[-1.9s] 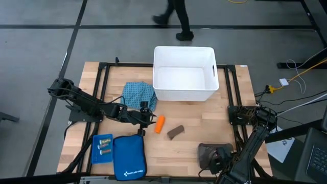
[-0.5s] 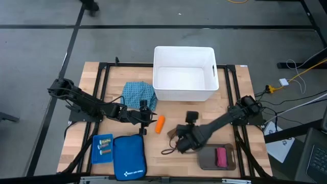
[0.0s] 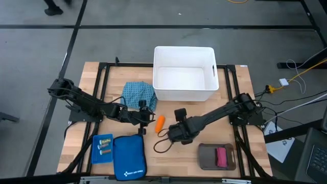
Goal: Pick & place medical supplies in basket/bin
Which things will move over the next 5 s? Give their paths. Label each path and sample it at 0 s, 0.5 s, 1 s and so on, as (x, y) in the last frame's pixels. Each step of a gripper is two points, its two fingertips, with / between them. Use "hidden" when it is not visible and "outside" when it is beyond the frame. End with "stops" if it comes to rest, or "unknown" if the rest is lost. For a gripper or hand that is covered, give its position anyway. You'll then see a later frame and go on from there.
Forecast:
brown bandage roll: hidden hidden hidden hidden (184, 125) (202, 141) (207, 148) (207, 151) (208, 153) (209, 155) (209, 156)
robot's right gripper: (180, 129)/(178, 120) (178, 131)/(176, 124) (178, 131)/(178, 128) (183, 127)/(184, 125) (195, 134)/(197, 132) (210, 154)/(212, 153) (211, 160)/(214, 159) (213, 163)/(216, 162) (212, 164)/(218, 162) (206, 164)/(214, 161) (187, 154)/(193, 150)

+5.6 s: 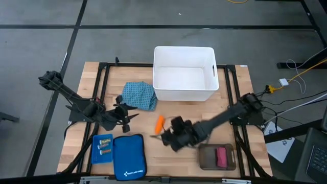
orange bandage roll: (160, 124) hidden hidden (156, 125) (156, 125) (156, 125) (162, 128) (176, 136) (190, 144) (204, 153) (209, 155)
robot's right gripper: (165, 132)/(171, 128) (154, 130)/(160, 127) (157, 132)/(164, 129) (160, 130)/(167, 127) (155, 127)/(162, 125) (155, 128)/(161, 126) (155, 127)/(158, 126) (155, 136)/(157, 134) (181, 148)/(183, 146) (207, 160)/(210, 160) (210, 159)/(214, 158)

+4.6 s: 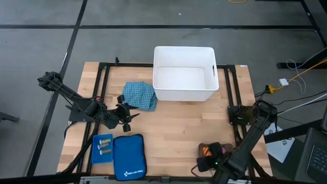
orange bandage roll: (207, 154) (210, 155) (209, 156) hidden (214, 157) stops
robot's left gripper: (139, 108)/(140, 113) (139, 108)/(140, 113) (139, 108)/(140, 114) (138, 107)/(139, 112) (139, 115)/(139, 122) (134, 111)/(133, 118) (132, 106)/(132, 114) (133, 105)/(133, 113) (132, 103)/(132, 111) (132, 101)/(133, 108) (133, 98)/(134, 106)
robot's right gripper: (206, 160)/(209, 160) (210, 159)/(213, 158) (206, 159)/(215, 157) (190, 157)/(197, 153) (181, 155)/(187, 149) stops

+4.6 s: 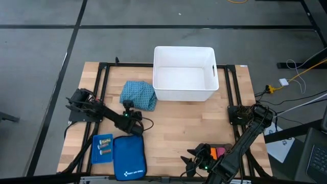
blue patterned cloth: (138, 95) (139, 93) (139, 92) (139, 89) (138, 87) (134, 90) (130, 93) (130, 93) (133, 92) (136, 90) (137, 83)
robot's left gripper: (132, 100)/(133, 108) (133, 98)/(134, 105) (134, 95)/(135, 103) (134, 92)/(135, 99) (133, 94)/(133, 95) (129, 100)/(129, 100) (122, 100)/(122, 100) (122, 95)/(122, 95) (123, 91)/(123, 91) (126, 89)/(126, 89) (126, 77)/(126, 77)

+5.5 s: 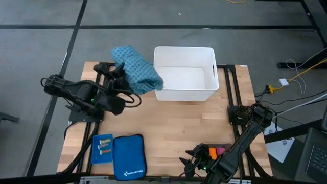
blue patterned cloth: (136, 71) (158, 67) (177, 62) (186, 59) (186, 60) (184, 63) (182, 70) (181, 73) stops
robot's left gripper: (125, 65)/(125, 65) (141, 55)/(141, 55) (164, 50)/(164, 50) (174, 45)/(174, 45) (176, 46)/(176, 46) (174, 51)/(174, 51) (175, 51)/(176, 57) (172, 57)/(174, 65) (144, 86)/(140, 93) (111, 124)/(101, 130) (104, 138)/(95, 143)
robot's right gripper: (180, 158)/(185, 151) (180, 158)/(185, 151) (180, 158)/(186, 151) (179, 159)/(185, 153) (178, 159)/(184, 152) (178, 159)/(184, 152) (178, 159)/(184, 152) (177, 156)/(183, 147) (178, 176)/(181, 162) outside/(181, 180) outside

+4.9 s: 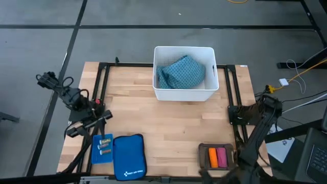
robot's left gripper: (105, 138)/(96, 143) (90, 128)/(81, 133) (100, 122)/(93, 128) (116, 126)/(110, 132) (122, 125)/(118, 131) (122, 125)/(117, 131) (122, 124)/(117, 130) (126, 122)/(121, 128) stops
robot's right gripper: outside (222, 170)/(213, 158) (218, 138)/(213, 126) (215, 132)/(212, 122) (218, 139)/(212, 129) (228, 139)/(220, 129) (230, 137)/(222, 128) (228, 139)/(220, 131) (226, 142)/(218, 133) stops

